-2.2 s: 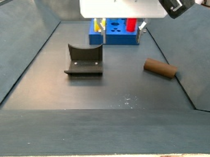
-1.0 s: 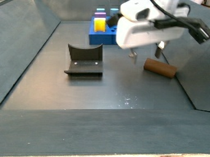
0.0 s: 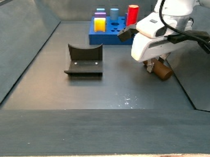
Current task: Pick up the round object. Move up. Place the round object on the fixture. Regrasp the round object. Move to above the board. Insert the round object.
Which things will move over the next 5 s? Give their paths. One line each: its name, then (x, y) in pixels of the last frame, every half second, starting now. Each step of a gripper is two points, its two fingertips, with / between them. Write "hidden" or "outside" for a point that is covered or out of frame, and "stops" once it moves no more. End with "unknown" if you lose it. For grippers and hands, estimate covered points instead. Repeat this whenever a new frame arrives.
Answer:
brown cylinder: (157, 68) (157, 68) (160, 64) (163, 59) (166, 53) (168, 45) (174, 30) (175, 21) (166, 23) (152, 26) (135, 26)
gripper: (150, 70)/(158, 67) (150, 70)/(158, 67) (152, 71)/(159, 68) (153, 66)/(161, 63) (157, 56)/(165, 53) (159, 47)/(167, 44) (163, 33)/(172, 31) (165, 24)/(175, 22) (152, 27)/(165, 26) (139, 30)/(153, 30) (124, 28)/(137, 28)

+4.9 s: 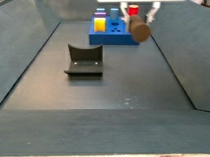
brown cylinder: (139, 28) (124, 20) (112, 16) (101, 14) (90, 14) (83, 14) (85, 27) (85, 49) (84, 54) stops
gripper: (127, 30)/(141, 30) (114, 22)/(127, 22) (103, 17)/(116, 18) (92, 15)/(105, 16) (83, 14)/(95, 15) (77, 14)/(90, 14) (79, 30)/(90, 30) (79, 47)/(90, 47) (79, 53)/(89, 53) (71, 46)/(95, 46) (67, 30)/(94, 30)

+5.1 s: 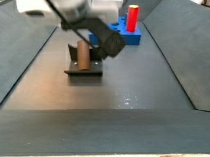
gripper: (67, 27)/(94, 26) (67, 6)/(95, 5) (69, 4)/(96, 2) (69, 5)/(96, 3) (69, 6)/(96, 3) (69, 7)/(96, 4) (69, 7)/(96, 4) (68, 7)/(97, 4) (68, 6)/(97, 4) (68, 5)/(98, 4) (68, 4)/(98, 2)

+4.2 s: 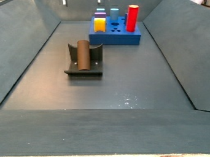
brown cylinder: (84, 55) (84, 55) (84, 55) (84, 55) (84, 55) (84, 55) (84, 55) (85, 52) (86, 40) (86, 22) (87, 11)
gripper: (68, 5)/(97, 4) (68, 4)/(98, 3) (68, 4)/(98, 2) (71, 17)/(99, 14) (74, 35)/(100, 33) (75, 48)/(99, 47) (74, 53)/(98, 52) (81, 49)/(92, 48) (81, 35)/(93, 35) (81, 18)/(94, 18) outside

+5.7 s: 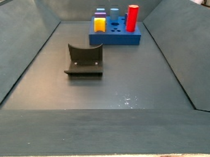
brown cylinder: hidden hidden hidden hidden hidden hidden hidden hidden (118, 2) (117, 8) (118, 13)
gripper: outside outside outside outside outside outside outside outside outside (113, 7)/(121, 6) (113, 10)/(121, 9)

